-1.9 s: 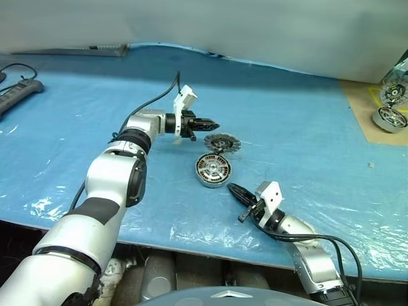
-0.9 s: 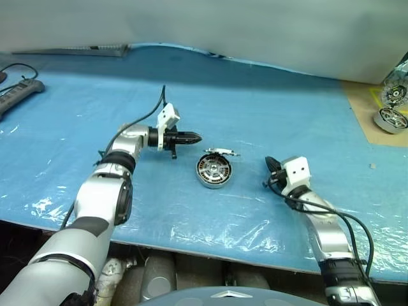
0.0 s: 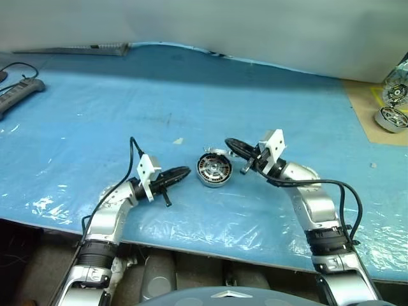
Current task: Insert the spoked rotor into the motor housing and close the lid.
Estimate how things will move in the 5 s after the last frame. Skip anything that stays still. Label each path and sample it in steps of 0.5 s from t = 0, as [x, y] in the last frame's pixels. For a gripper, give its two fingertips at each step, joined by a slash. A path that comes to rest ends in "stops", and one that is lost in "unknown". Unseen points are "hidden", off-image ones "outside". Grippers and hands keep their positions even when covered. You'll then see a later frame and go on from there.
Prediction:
round grey motor lid: [222, 152] [215, 166] [215, 167] [215, 167] [215, 167] [213, 167] [209, 166] stops
left gripper: [189, 168]/[191, 170] [197, 167]/[198, 170] [195, 164]/[196, 166] [194, 163]/[195, 165] [193, 162]/[194, 164] [193, 162]/[194, 164] [190, 161]/[191, 164] [186, 157]/[187, 160] [184, 152]/[185, 155] [194, 156]/[194, 158] [197, 159]/[197, 161]
right gripper: [225, 141]/[227, 139] [207, 161]/[208, 159] [207, 161]/[209, 159] [207, 167]/[215, 156] [206, 173]/[221, 152] [204, 171]/[216, 154] [200, 170]/[212, 154] [198, 171]/[211, 154] stops

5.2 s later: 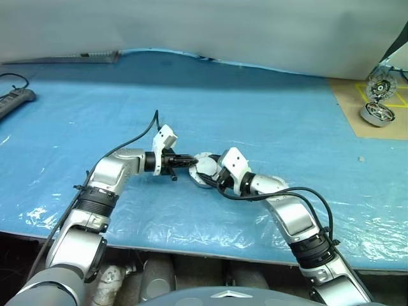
round metal motor housing: [207, 171] [210, 173] [211, 173] [211, 173] [210, 172] [209, 172] [214, 152] [208, 139] [204, 136] [201, 136] [193, 138]
round grey motor lid: [207, 168] [210, 169] [211, 169] [211, 169] [210, 168] [209, 168] [214, 148] [208, 135] [204, 133] [201, 133] [193, 135]
left gripper: [198, 160]/[198, 162] [202, 161]/[201, 163] [203, 160]/[203, 163] [203, 160]/[203, 163] [202, 157]/[201, 159] [202, 153]/[199, 156] [191, 131]/[189, 144] [193, 127]/[192, 147] [194, 128]/[194, 148] [196, 128]/[195, 148] [195, 128]/[191, 145]
right gripper: [196, 173]/[208, 156] [208, 173]/[225, 159] [226, 165]/[240, 169] [217, 163]/[225, 178] [218, 167]/[223, 180] [219, 171]/[222, 182] [224, 152]/[226, 163] [218, 140]/[219, 151] [214, 138]/[215, 149] [211, 139]/[212, 150] [210, 151]/[217, 155]

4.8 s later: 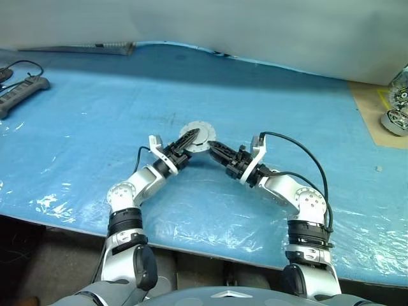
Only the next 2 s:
round metal motor housing: [198, 138] [185, 138] [182, 126] [178, 126] [173, 131]
round grey motor lid: [198, 136] [185, 135] [182, 122] [178, 122] [173, 127]
left gripper: [200, 129]/[196, 147] [187, 128]/[184, 143] [186, 117]/[183, 130] [186, 116]/[182, 130] [181, 144]/[167, 141]
right gripper: [208, 142]/[209, 152] [212, 164]/[228, 161] [220, 170]/[242, 157] stops

